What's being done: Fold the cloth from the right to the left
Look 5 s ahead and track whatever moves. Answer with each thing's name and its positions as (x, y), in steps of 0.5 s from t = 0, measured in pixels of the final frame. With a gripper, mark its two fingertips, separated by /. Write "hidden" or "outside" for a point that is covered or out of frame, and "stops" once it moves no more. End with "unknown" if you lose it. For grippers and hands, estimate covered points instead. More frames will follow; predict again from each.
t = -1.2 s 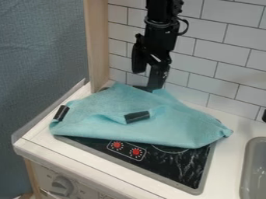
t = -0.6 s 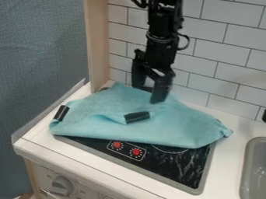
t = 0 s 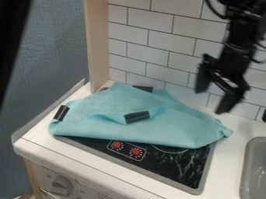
light blue cloth: (138, 118) (138, 118) (138, 119) (139, 119) (140, 119) (134, 116) (120, 114) (115, 116) stops
black robot gripper: (199, 91)/(219, 113) (214, 115)/(235, 138) (217, 132)/(233, 150) (220, 142)/(228, 152) (219, 145)/(224, 151) (214, 121)/(218, 126) (176, 95)/(181, 100) (124, 104)/(129, 109) (111, 119)/(116, 124) (103, 117)/(116, 127) (96, 95)/(117, 110)

